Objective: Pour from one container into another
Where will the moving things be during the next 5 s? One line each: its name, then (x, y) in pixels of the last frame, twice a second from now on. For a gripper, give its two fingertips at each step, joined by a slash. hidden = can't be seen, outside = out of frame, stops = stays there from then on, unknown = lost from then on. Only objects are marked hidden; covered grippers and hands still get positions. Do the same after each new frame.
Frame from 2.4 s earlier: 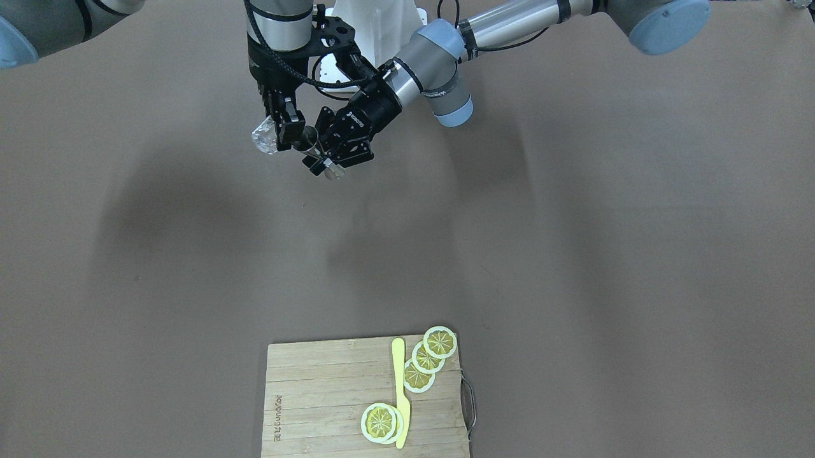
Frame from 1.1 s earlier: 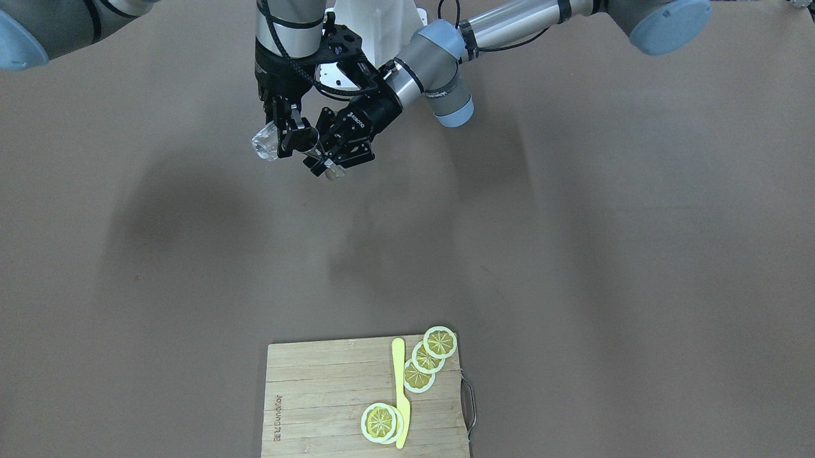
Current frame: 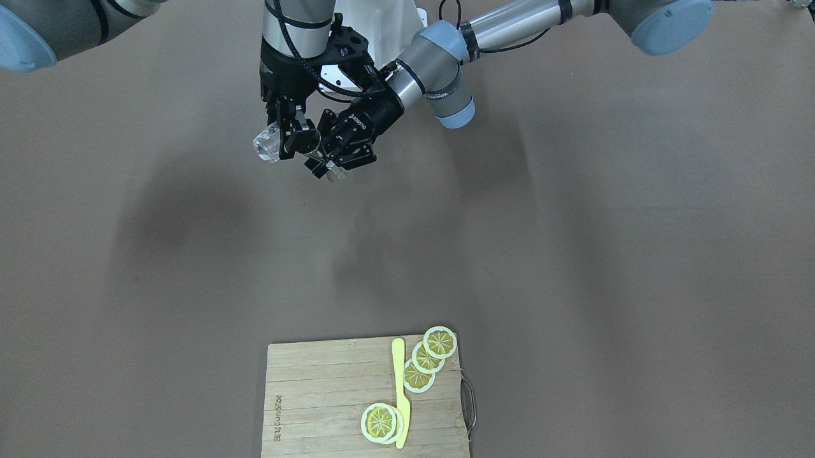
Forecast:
small clear glass cup: (276, 142) (277, 144) (276, 145) (275, 146) (277, 146) (279, 144) (282, 141) (283, 137) (260, 137) (193, 143) (124, 148)
steel double-cone jigger: (320, 154) (320, 155) (320, 155) (320, 155) (320, 156) (320, 156) (321, 156) (322, 156) (325, 156) (332, 165) (340, 175)
robot's left gripper: (314, 176)/(308, 169) (315, 177)/(308, 170) (315, 177)/(308, 170) (315, 177)/(308, 170) (315, 177)/(308, 170) (315, 177)/(308, 170) (315, 177)/(309, 170) (317, 178)/(311, 171) (319, 178)/(312, 171) (321, 180)/(315, 173) (329, 191)/(322, 184)
robot's right gripper: (276, 138)/(287, 160) (277, 140)/(288, 163) (275, 142)/(286, 164) (274, 143)/(284, 166) (275, 144)/(286, 166) (278, 143)/(289, 165) (281, 139)/(292, 161) (284, 133)/(295, 155) (263, 132)/(271, 156) (205, 134)/(208, 160) (129, 138)/(126, 166)

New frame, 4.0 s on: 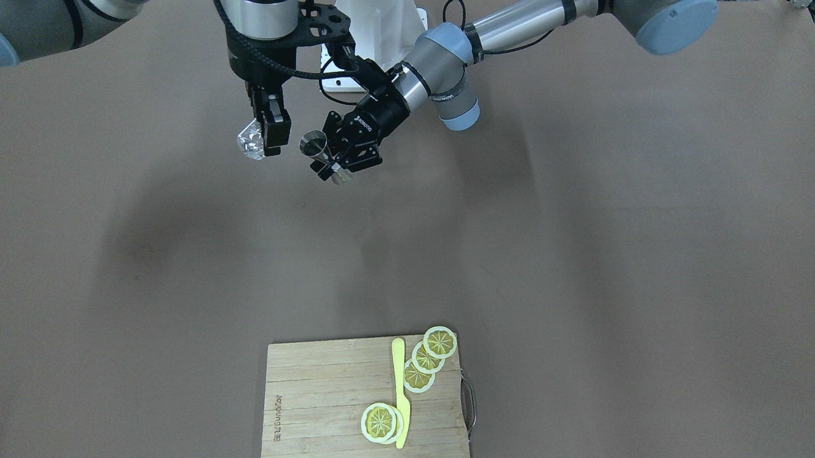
small clear glass cup: (260, 137) (191, 143) (122, 148) (53, 154) (24, 201) (6, 239) (9, 246) (12, 251) (25, 253) (63, 256) (77, 258)
steel double-cone jigger: (325, 156) (333, 166) (341, 175) (349, 184) (397, 209) (462, 232) (561, 252) (630, 267) (640, 274) (638, 277) (638, 282)
robot's left gripper: (319, 178)/(312, 171) (321, 180)/(315, 174) (329, 191)/(322, 185) (348, 213)/(339, 207) (393, 242)/(383, 236) (458, 259)/(446, 254) (577, 289)/(562, 285) (632, 298)/(617, 295) (635, 304)/(621, 300) (634, 308)/(619, 304) (628, 307)/(614, 303)
robot's right gripper: (262, 133)/(270, 157) (203, 134)/(205, 160) (126, 138)/(124, 166) (57, 156)/(48, 185) (20, 202)/(9, 232) (17, 230)/(7, 260) (21, 237)/(9, 267) (26, 239)/(11, 270) (39, 242)/(22, 272) (90, 248)/(71, 276) (102, 256)/(80, 282)

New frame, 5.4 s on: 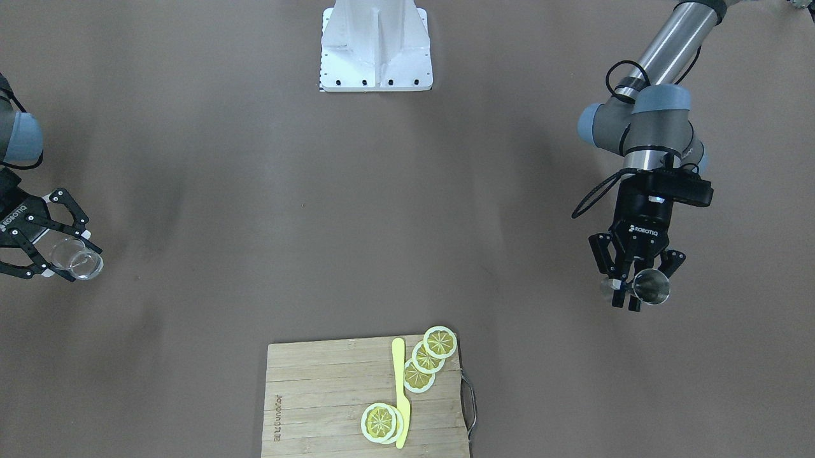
small clear glass cup: (75, 258) (81, 239) (88, 220) (104, 219) (113, 219) (118, 217) (122, 218) stops
steel double-cone jigger: (641, 286) (635, 282) (630, 277) (637, 275) (642, 264) (644, 248) (642, 234) (636, 228) (632, 228) (627, 228) (619, 234)
robot's left gripper: (631, 311)/(618, 308) (627, 306)/(615, 305) (625, 300)/(613, 299) (631, 300)/(620, 300) (643, 287)/(632, 287) (644, 270)/(633, 270) (644, 262)/(632, 263) (634, 249)/(624, 250) (632, 241)/(622, 244) (639, 242)/(630, 244) (622, 259)/(613, 262)
robot's right gripper: (97, 254)/(73, 278) (96, 228)/(72, 249) (111, 215)/(89, 234) (130, 220)/(110, 239) (134, 219)/(117, 239) (136, 215)/(121, 235) stops

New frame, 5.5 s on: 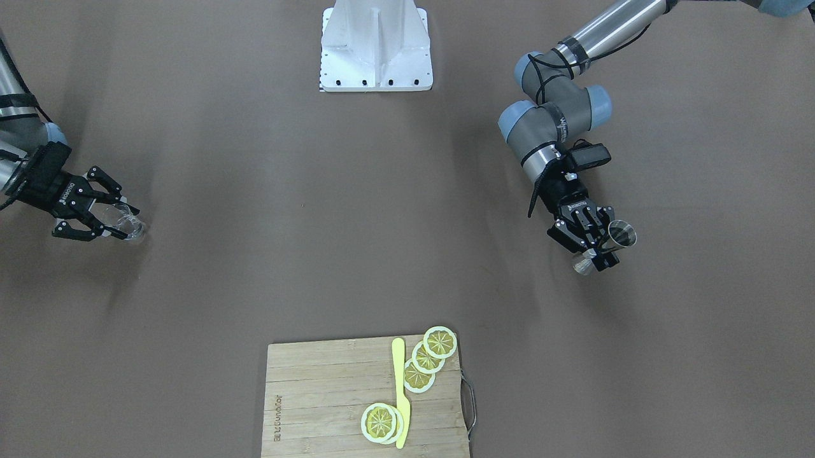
steel double-cone jigger: (607, 246) (597, 246) (587, 246) (577, 244) (567, 240) (558, 237) (555, 236) stops
robot's left gripper: (611, 266)/(603, 270) (596, 266)/(588, 269) (591, 265)/(582, 269) (582, 261)/(573, 265) (574, 259)/(565, 262) (562, 255)/(553, 259) stops

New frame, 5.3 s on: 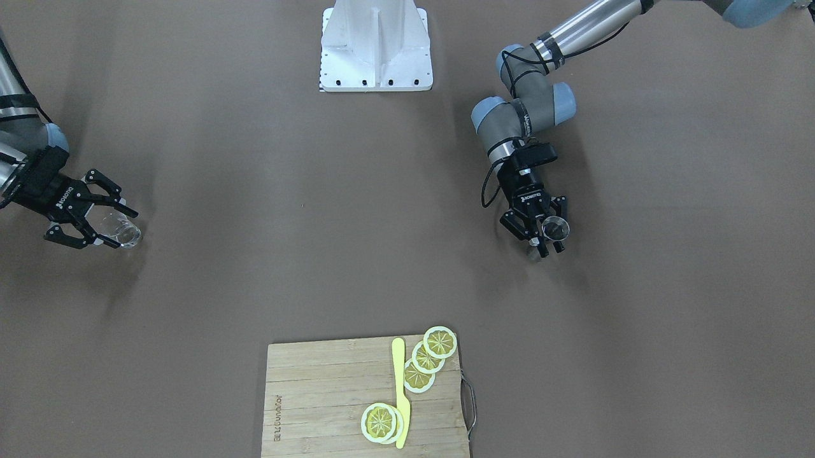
robot's left gripper: (560, 251)/(546, 256) (563, 250)/(543, 256) (569, 240)/(528, 253) (564, 235)/(523, 247) (562, 220)/(521, 229) (566, 208)/(524, 216) (585, 175)/(541, 181) (621, 145)/(570, 153) (636, 161)/(579, 168) (645, 207)/(587, 204) (704, 227)/(648, 223)
robot's right gripper: (136, 218)/(119, 246) (136, 217)/(117, 247) (127, 211)/(101, 248) (87, 207)/(45, 251) (41, 221)/outside outside outside outside outside outside outside

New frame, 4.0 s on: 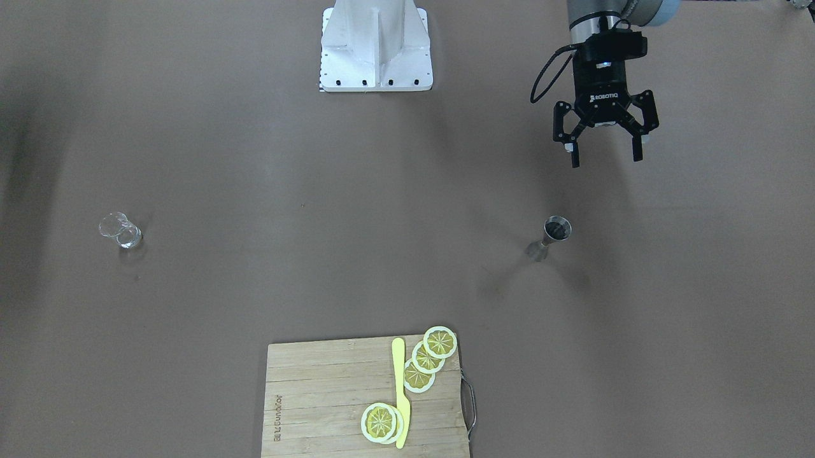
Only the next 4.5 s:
robot's left gripper: (636, 162)/(579, 169) (646, 208)/(588, 205) (706, 226)/(650, 222) (767, 205)/(719, 206) outside/(795, 187) outside outside stops

